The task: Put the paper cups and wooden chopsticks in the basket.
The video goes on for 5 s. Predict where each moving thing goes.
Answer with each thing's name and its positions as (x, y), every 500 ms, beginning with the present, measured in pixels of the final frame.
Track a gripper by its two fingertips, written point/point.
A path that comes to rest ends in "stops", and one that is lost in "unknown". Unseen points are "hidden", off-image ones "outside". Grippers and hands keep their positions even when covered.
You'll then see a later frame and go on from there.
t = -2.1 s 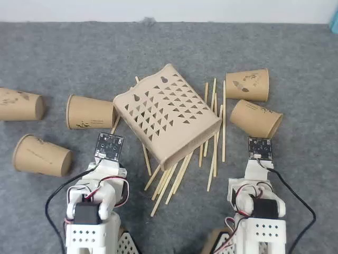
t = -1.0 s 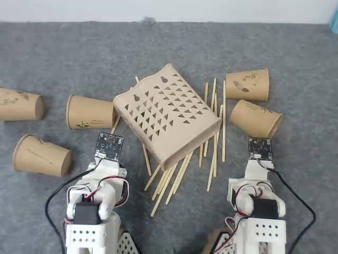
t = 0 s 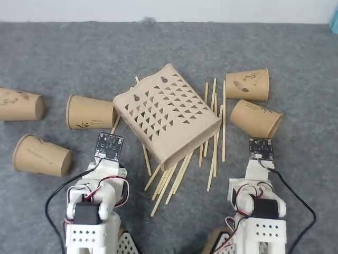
beige perforated basket: (168, 116) (168, 116) (168, 116) (168, 116) (168, 116) (170, 121) (176, 133) (181, 144) stops
wooden chopstick: (215, 134) (215, 134) (215, 134) (215, 134) (215, 134) (218, 135) (224, 135) stops
left gripper: (110, 161)/(117, 162) (101, 146)/(120, 142) (93, 117)/(119, 114) (100, 89)/(125, 88) (114, 83)/(135, 82) (125, 93)/(142, 92) (137, 107)/(153, 105) (145, 116)/(161, 113) (104, 104)/(126, 101) (79, 108)/(103, 104) (76, 138)/(98, 132)
right gripper: (254, 172)/(247, 172) (262, 160)/(252, 160) (259, 156)/(249, 156) (258, 157)/(249, 157) (258, 157)/(249, 157) (258, 157)/(249, 157) (258, 157)/(249, 157) (258, 157)/(249, 157) (256, 159)/(244, 166) (248, 160)/(236, 176) (230, 161)/(222, 189)

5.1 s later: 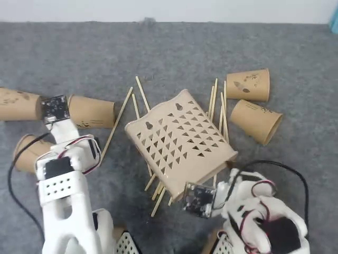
beige perforated basket: (181, 144) (179, 142) (176, 134) (173, 124) (170, 122) (166, 121) (162, 112) (163, 118) (164, 123) (162, 123) (159, 129)
wooden chopstick: (151, 112) (151, 112) (151, 112) (150, 111) (150, 111) (149, 111) (148, 106) (147, 106) (146, 105) (147, 106) (149, 109)
left gripper: (76, 144)/(97, 138) (74, 142)/(96, 135) (74, 140)/(95, 134) (77, 140)/(99, 134) (78, 140)/(100, 134) (78, 140)/(100, 134) (78, 140)/(100, 134) (80, 140)/(102, 134) stops
right gripper: (226, 161)/(220, 192) (207, 160)/(205, 186) (194, 146)/(189, 168) (194, 134)/(185, 154) (186, 132)/(180, 150) (176, 132)/(174, 148) (167, 116)/(165, 132) (174, 117)/(169, 134) (180, 119)/(172, 136) (175, 130)/(171, 146) (170, 138)/(169, 152)

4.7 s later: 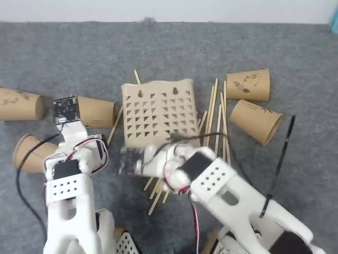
beige perforated basket: (161, 123) (158, 133) (158, 133) (158, 133) (157, 135) (154, 142) (156, 148) (157, 143) (158, 138) (159, 131) (159, 122)
right gripper: (171, 136)/(170, 151) (170, 139)/(169, 153) (188, 128)/(177, 152) (199, 126)/(184, 142) (190, 130)/(179, 144) (163, 146)/(163, 164) (159, 153)/(161, 170) (168, 140)/(166, 160) (177, 126)/(172, 150) (182, 119)/(175, 143) (185, 116)/(176, 139)

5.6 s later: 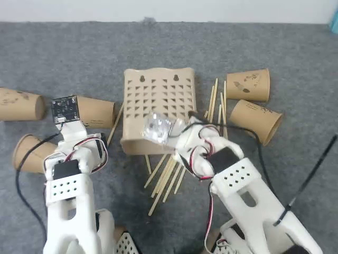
beige perforated basket: (160, 112) (159, 112) (158, 113) (157, 113) (158, 117) (155, 122) (152, 128) (147, 141) (146, 143) stops
right gripper: (189, 112)/(177, 133) (196, 96)/(182, 108) (203, 80)/(187, 83) (201, 78)/(185, 79) (200, 87)/(186, 87) (195, 94)/(181, 94) (188, 100)/(175, 99) (178, 112)/(167, 112) (166, 108)/(154, 111) (184, 110)/(171, 110) (189, 116)/(177, 114)

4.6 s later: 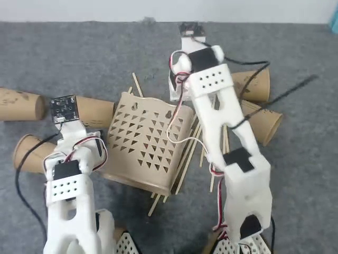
beige perforated basket: (146, 143) (147, 146) (147, 148) (142, 159) (136, 167) (133, 171) (132, 172) (130, 175) (126, 183) (121, 190) (124, 195)
wooden chopstick: (170, 173) (170, 173) (170, 173) (170, 173) (170, 173) (170, 173) (170, 173) (170, 171) (173, 164) (176, 157) (177, 152)
left gripper: (81, 138)/(102, 131) (81, 138)/(102, 131) (81, 138)/(102, 131) (80, 138)/(102, 131) (79, 137)/(100, 130) (72, 136)/(93, 129) (62, 155)/(84, 150) (55, 171)/(76, 167) (56, 171)/(76, 166) stops
right gripper: (189, 111)/(176, 110) (189, 117)/(177, 115) (189, 123)/(178, 121) (180, 139)/(169, 137) (173, 146)/(164, 144) (172, 149)/(163, 148) (170, 148)/(160, 150) (165, 149)/(155, 153) (153, 160)/(144, 164) (141, 171)/(133, 176) (137, 175)/(131, 180)

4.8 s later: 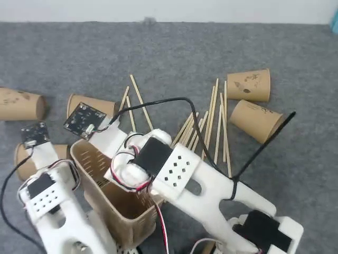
beige perforated basket: (118, 195) (132, 195) (146, 159) (157, 116) (160, 106) (185, 85) (185, 85) (185, 85) (176, 86) (165, 76) (171, 68)
wooden chopstick: (145, 111) (145, 111) (145, 111) (145, 111) (145, 111) (145, 111) (145, 111) (145, 111) (144, 112) (139, 115) (137, 115)
wooden chopstick: (177, 152) (177, 152) (177, 152) (177, 152) (185, 157) stops
right gripper: (133, 177)/(127, 183) (143, 172)/(136, 177) (156, 138)/(150, 144) (166, 101)/(161, 107) (167, 93)/(162, 99) (185, 66)/(170, 77) (215, 70)/(196, 74) (237, 77)/(217, 74) (224, 86)/(211, 83) (210, 69)/(202, 69) (212, 64)/(205, 62)

